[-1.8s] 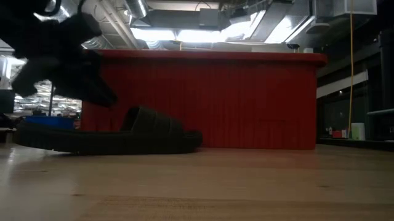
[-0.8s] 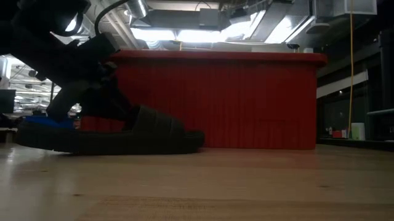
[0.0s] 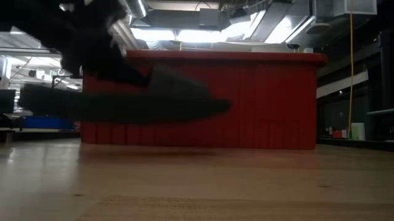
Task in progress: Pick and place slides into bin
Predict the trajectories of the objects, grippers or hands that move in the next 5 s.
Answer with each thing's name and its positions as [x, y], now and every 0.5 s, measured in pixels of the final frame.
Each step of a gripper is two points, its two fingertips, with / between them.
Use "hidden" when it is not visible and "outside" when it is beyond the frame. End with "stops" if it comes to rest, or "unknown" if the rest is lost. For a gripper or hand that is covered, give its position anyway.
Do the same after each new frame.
black slide sandal: [126, 100] [171, 9] [168, 1] [168, 2] [169, 2] [169, 2] [171, 2] [170, 2] [175, 2] [184, 1] [195, 1]

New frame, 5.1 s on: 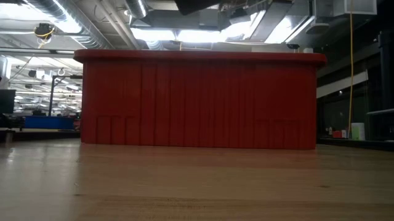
black slide sandal: [197, 1] [198, 1] [196, 1] [201, 1] [207, 0] [211, 8] [216, 23] [223, 32] [223, 50] [231, 56] hidden
right gripper: outside outside outside outside outside outside [217, 14]/[220, 16] [220, 21]/[223, 23] [222, 39]/[225, 41] [233, 51]/[236, 53] [241, 72]/[244, 73]

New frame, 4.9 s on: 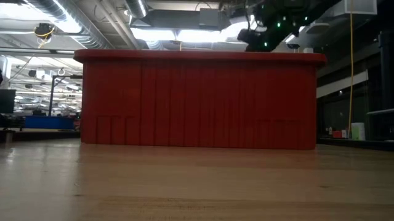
right gripper: [239, 69]/[243, 71] [245, 80]/[248, 82] [242, 84]/[245, 86] [239, 92]/[242, 94] [237, 96]/[240, 98] [236, 99]/[239, 100] [235, 99]/[241, 101] [233, 98]/[242, 101] [230, 96]/[240, 99] [226, 85]/[235, 87] [213, 58]/[219, 60]

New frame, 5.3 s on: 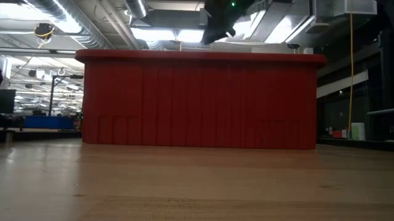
left gripper: outside outside outside [93, 1]/[95, 0] [98, 13]/[100, 15] [100, 17]/[102, 20] stops
right gripper: [202, 42]/[206, 44] [190, 26]/[195, 28] outside outside outside outside outside outside outside outside [329, 26]/[333, 24]

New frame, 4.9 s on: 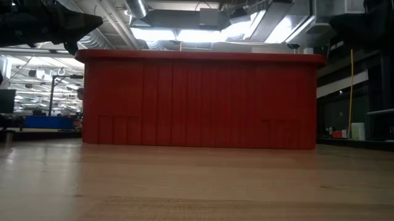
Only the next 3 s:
right gripper: [329, 22]/[332, 20] [329, 38]/[333, 36] stops

